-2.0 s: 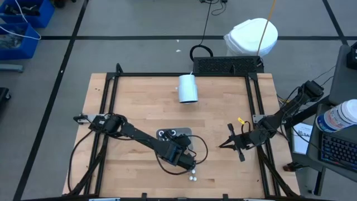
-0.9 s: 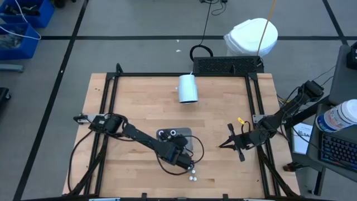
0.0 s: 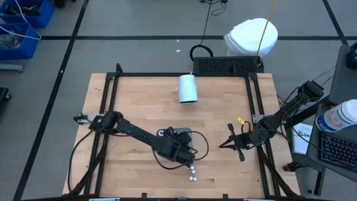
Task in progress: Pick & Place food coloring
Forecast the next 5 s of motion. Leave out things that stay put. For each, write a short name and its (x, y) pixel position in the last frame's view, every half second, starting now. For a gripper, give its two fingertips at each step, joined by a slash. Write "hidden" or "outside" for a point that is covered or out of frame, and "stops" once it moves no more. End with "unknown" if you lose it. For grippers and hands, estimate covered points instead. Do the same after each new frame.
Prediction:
robot's left gripper: (180, 136)/(185, 142) (188, 129)/(191, 134) (198, 123)/(198, 124) (163, 132)/(163, 133) (152, 145)/(152, 146) (153, 142)/(153, 142) stops
robot's right gripper: (219, 147)/(219, 147) (219, 147)/(219, 147) (219, 147)/(219, 147) (219, 147)/(219, 147) (219, 147)/(219, 147) (216, 150)/(216, 150) (197, 163)/(197, 163) (183, 184)/(182, 180) (187, 189)/(185, 183) (190, 185)/(188, 179) (185, 176)/(183, 171)

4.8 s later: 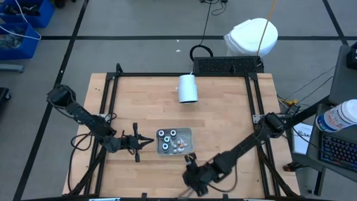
robot's right gripper: (187, 179)/(185, 173) (185, 176)/(183, 171) (185, 172)/(184, 167) (184, 173)/(182, 168) (188, 174)/(185, 167) (186, 172)/(185, 166) (187, 171)/(185, 165) (188, 170)/(187, 164) (188, 169)/(187, 163) (189, 169)/(188, 164) (189, 169)/(188, 166)

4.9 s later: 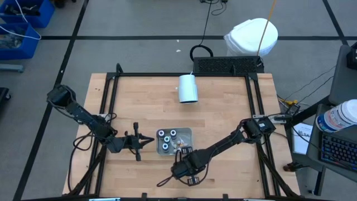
robot's left gripper: (155, 139)/(155, 139) (155, 139)/(155, 139) (155, 139)/(155, 139) (155, 142)/(155, 143) (155, 143)/(155, 143) (155, 143)/(155, 143) (155, 142)/(155, 143) (155, 143)/(155, 143) (155, 143)/(155, 143) (155, 143)/(155, 144) (160, 147)/(160, 148)
robot's right gripper: (189, 169)/(188, 166) (185, 169)/(185, 166) (180, 143)/(180, 141) (179, 139)/(178, 137) (179, 140)/(178, 137) (180, 139)/(179, 136) (180, 139)/(179, 135) (188, 149)/(188, 146) (199, 149)/(199, 149) (202, 147)/(202, 147) (205, 153)/(205, 153)

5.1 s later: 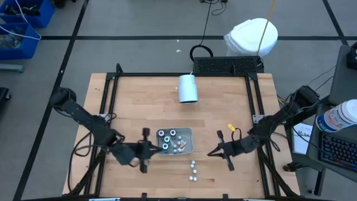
robot's left gripper: (163, 148)/(163, 149) (193, 160)/(193, 161) (197, 158)/(195, 163) (195, 165)/(190, 173) (195, 173)/(191, 181) (194, 178)/(192, 187) (191, 180)/(191, 189) (189, 175)/(190, 185) (189, 173)/(190, 182) (192, 171)/(193, 180) (192, 172)/(193, 181)
robot's right gripper: (207, 155)/(207, 155) (215, 165)/(215, 165) (218, 167)/(218, 167) (218, 167)/(218, 167) (218, 167)/(218, 167) (216, 165)/(216, 165) stops

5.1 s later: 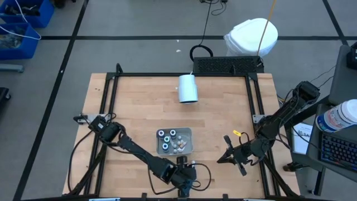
robot's left gripper: (192, 172)/(193, 181) (192, 175)/(192, 184) (192, 173)/(192, 182) (192, 174)/(192, 180) (192, 177)/(192, 179) (190, 173)/(190, 175) (187, 142)/(187, 144) (187, 134)/(188, 136) (184, 132)/(184, 134) (182, 135)/(183, 137) (185, 139)/(185, 141)

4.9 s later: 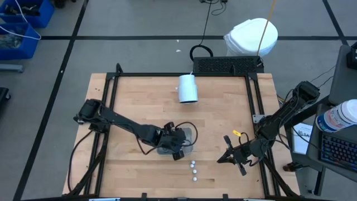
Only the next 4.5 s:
robot's left gripper: (184, 138)/(185, 141) (184, 138)/(184, 140) (184, 136)/(184, 139) (187, 133)/(188, 135) (186, 132)/(186, 134) (185, 136)/(186, 138) (184, 137)/(185, 139) (185, 134)/(187, 141) (189, 164)/(188, 172) (176, 186)/(176, 186)

